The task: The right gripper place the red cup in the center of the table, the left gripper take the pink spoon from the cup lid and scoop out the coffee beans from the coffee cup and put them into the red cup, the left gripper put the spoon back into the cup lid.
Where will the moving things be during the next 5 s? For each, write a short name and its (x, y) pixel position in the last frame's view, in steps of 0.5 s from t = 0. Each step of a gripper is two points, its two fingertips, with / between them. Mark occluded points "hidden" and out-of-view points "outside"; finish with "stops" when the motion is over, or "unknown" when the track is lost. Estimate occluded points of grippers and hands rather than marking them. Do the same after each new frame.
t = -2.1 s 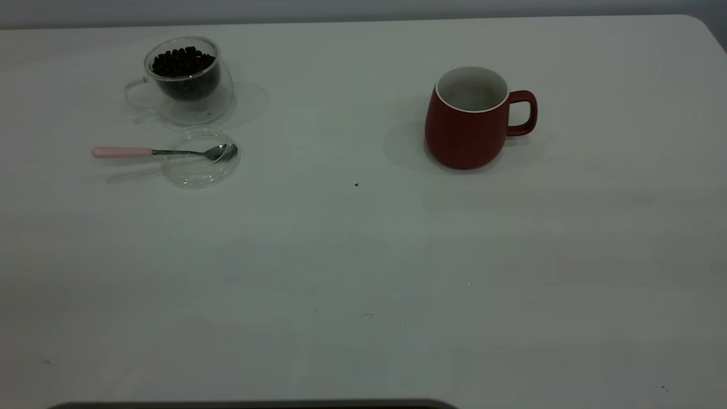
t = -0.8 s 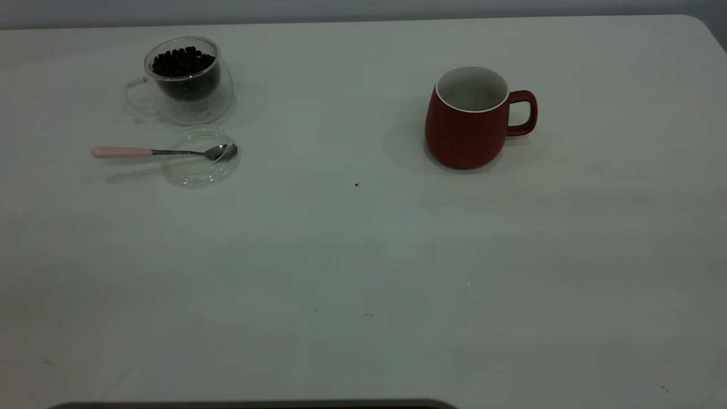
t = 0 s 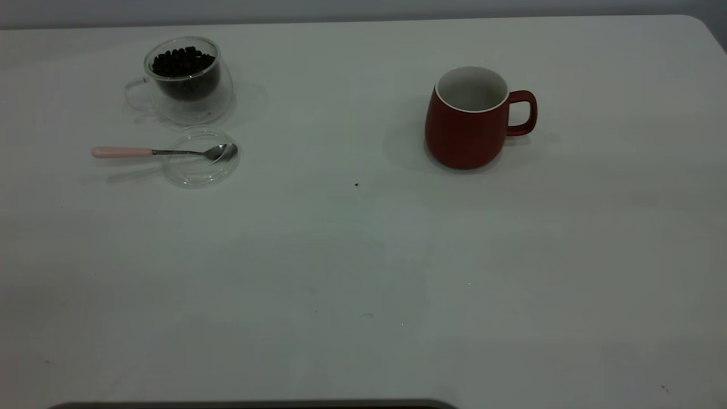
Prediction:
red cup: (475, 117) (475, 117) (470, 117) (465, 116) (460, 116) (368, 130) (329, 132) stops
right gripper: outside outside outside outside (491, 133)/(496, 118) (396, 150)/(401, 136) (345, 99)/(348, 60) outside outside outside outside

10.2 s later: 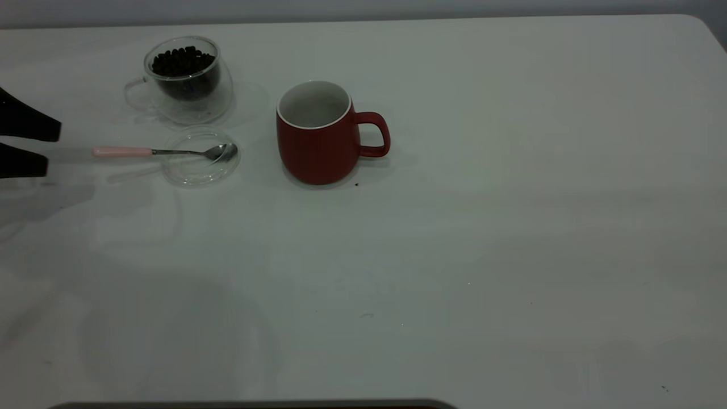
pink-handled spoon: (165, 152) (165, 152) (167, 149) (141, 150) (110, 87) (103, 25) (134, 51) (141, 66) (142, 67) (137, 63) (131, 55)
left gripper: (59, 132)/(47, 167) (122, 134)/(111, 168) (140, 134)/(133, 158) (105, 140)/(101, 156) (70, 82)/(68, 94) (64, 20)/(62, 32) (102, 44)/(99, 53) (112, 61)/(110, 71) (112, 62)/(111, 73) (103, 61)/(104, 73) (94, 55)/(96, 67)

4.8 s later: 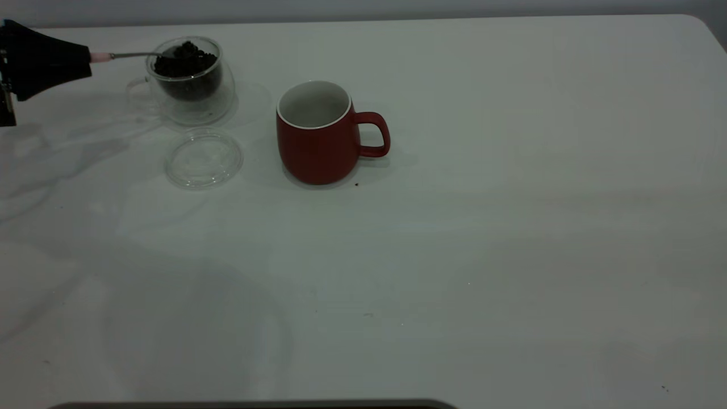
pink-handled spoon: (126, 55) (141, 56) (201, 66) (238, 80) (261, 87) (271, 81) (219, 71) (143, 84) (117, 122) (135, 137) (149, 143)
left gripper: (89, 55)/(91, 67) (105, 55)/(106, 68) (165, 62)/(165, 75) (201, 74)/(199, 86) (225, 81)/(222, 92) (235, 76)/(233, 86) (176, 64)/(174, 74) (95, 74)/(92, 86) (75, 115)/(73, 128) (96, 132)/(94, 144) (114, 137)/(111, 149)

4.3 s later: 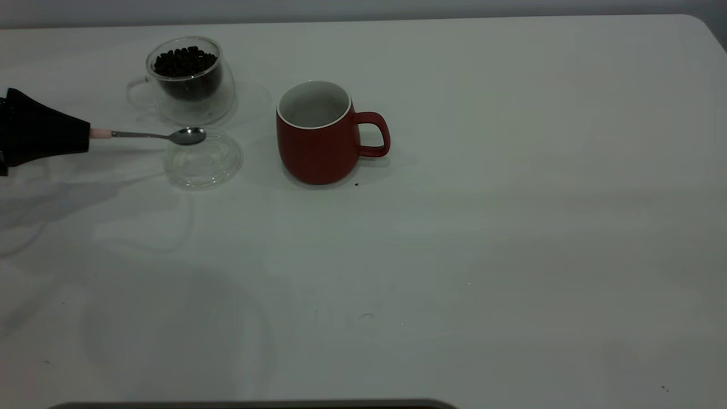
pink-handled spoon: (129, 135) (144, 141) (158, 147) (169, 151) stops
left gripper: (90, 130)/(87, 142) (108, 135)/(104, 147) (125, 141)/(122, 153) (135, 144)/(130, 157) (114, 138)/(104, 157) (93, 132)/(79, 157) outside outside outside outside outside

